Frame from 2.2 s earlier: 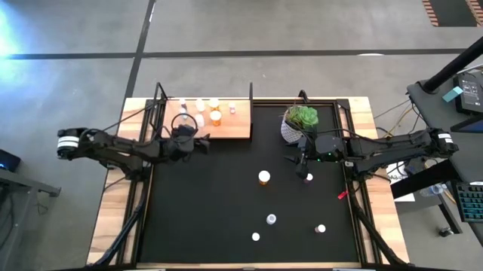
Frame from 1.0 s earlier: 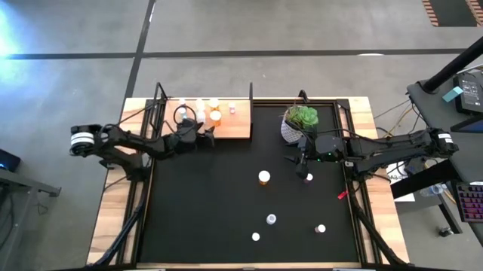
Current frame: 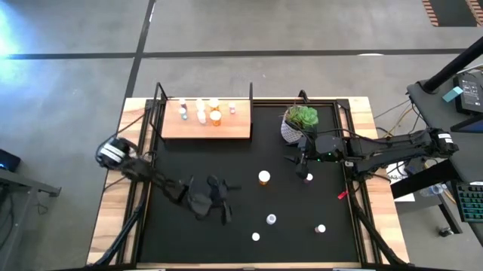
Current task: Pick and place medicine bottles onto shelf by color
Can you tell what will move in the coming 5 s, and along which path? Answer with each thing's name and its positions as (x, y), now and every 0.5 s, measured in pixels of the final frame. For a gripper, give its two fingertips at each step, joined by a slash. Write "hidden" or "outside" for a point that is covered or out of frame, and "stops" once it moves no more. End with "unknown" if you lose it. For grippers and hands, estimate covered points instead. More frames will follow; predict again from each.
pink bottle with white cap: (256, 236) (256, 236) (256, 236) (256, 236) (256, 236) (256, 236) (256, 236) (256, 236) (256, 228) (246, 187) (236, 145)
left gripper: (241, 187)/(233, 208) (245, 203)/(238, 224) (249, 219)/(242, 241) (252, 228)/(246, 249) (254, 226)/(249, 246) (255, 227)/(251, 244) (256, 232)/(253, 242) (256, 232)/(253, 241) (256, 224)/(254, 233) (244, 184)/(246, 190) (233, 143)/(239, 146)

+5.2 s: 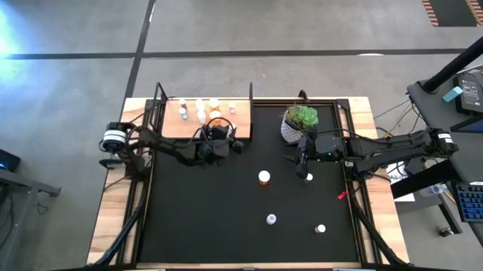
pink bottle with white cap: (232, 129) (229, 121) (229, 120) stops
left gripper: (228, 126)/(236, 129) (225, 120)/(233, 122) (225, 119)/(233, 120) (226, 117)/(234, 119) (228, 116)/(236, 118) (227, 116)/(235, 117) (226, 114)/(236, 116) (228, 115)/(239, 121) (238, 134)/(245, 146) (252, 164)/(251, 182) (261, 185)/(256, 205)

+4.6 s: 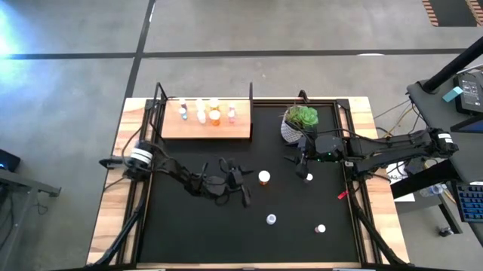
white medicine bottle: (271, 219) (271, 219) (271, 219) (271, 219) (271, 219) (268, 214) (237, 175) (207, 142) (204, 130) (202, 127) (201, 126)
left gripper: (254, 170)/(252, 190) (262, 189)/(257, 209) (270, 208)/(262, 227) (275, 213)/(268, 228) (275, 215)/(270, 225) (272, 210)/(268, 220) (234, 171)/(239, 179) (202, 140)/(212, 143) (200, 128)/(209, 129) (197, 126)/(207, 127) (196, 124)/(206, 126)

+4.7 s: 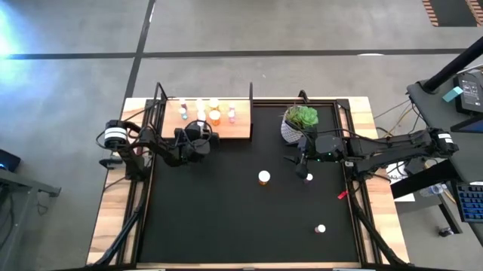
orange bottle with white cap: (264, 178) (264, 178) (264, 178) (264, 178) (264, 178) (264, 178) (259, 174) (251, 168) (243, 162) (232, 152) (221, 139)
left gripper: (196, 125)/(206, 126) (195, 124)/(206, 125) (198, 125)/(210, 126) (213, 132)/(228, 136) (233, 146)/(242, 156) (255, 163)/(256, 179) (258, 167)/(257, 184) (249, 162)/(251, 176) (239, 157)/(244, 169) (228, 148)/(236, 157) (216, 136)/(226, 142)

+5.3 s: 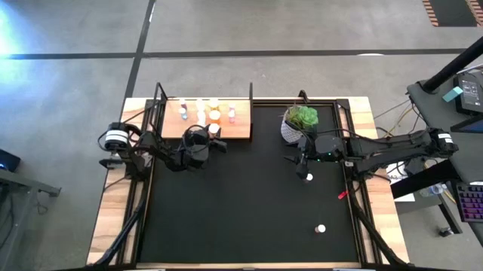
left gripper: (209, 129)/(220, 132) (208, 126)/(220, 130) (209, 124)/(221, 128) (214, 117)/(226, 123) (226, 142)/(234, 153) (236, 163)/(240, 177) (237, 166)/(239, 181) (237, 169)/(239, 183) stops
right gripper: (286, 145)/(284, 157) (286, 145)/(284, 157) (286, 145)/(284, 157) (286, 145)/(284, 157) (286, 145)/(284, 157) (286, 148)/(284, 160) (285, 166)/(283, 177) (290, 191)/(294, 200) (301, 218)/(312, 226) (309, 224)/(320, 235) (314, 223)/(324, 234)

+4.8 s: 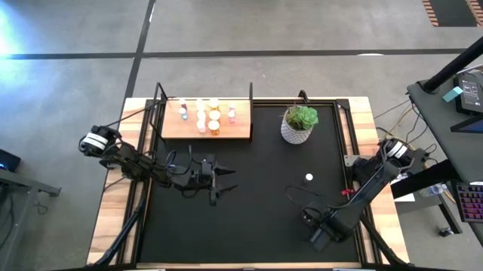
pink bottle with white cap: hidden hidden hidden hidden hidden hidden (256, 185) (248, 187) (248, 187) (248, 187) (247, 179)
left gripper: (236, 172)/(238, 186) (236, 173)/(238, 187) (235, 173)/(238, 187) (235, 173)/(238, 187) (237, 184)/(235, 199) (243, 188)/(240, 204) (249, 181)/(245, 198) (250, 178)/(249, 193) (250, 179)/(249, 192) (250, 181)/(249, 190) (247, 175)/(249, 183)
right gripper: (313, 222)/(324, 234) (315, 223)/(324, 233) (317, 225)/(323, 232) (318, 225)/(323, 232) (309, 224)/(315, 231) (278, 200)/(281, 208) (256, 181)/(257, 189) (248, 182)/(249, 191) (248, 181)/(249, 191) (248, 180)/(250, 192) (256, 175)/(257, 189)

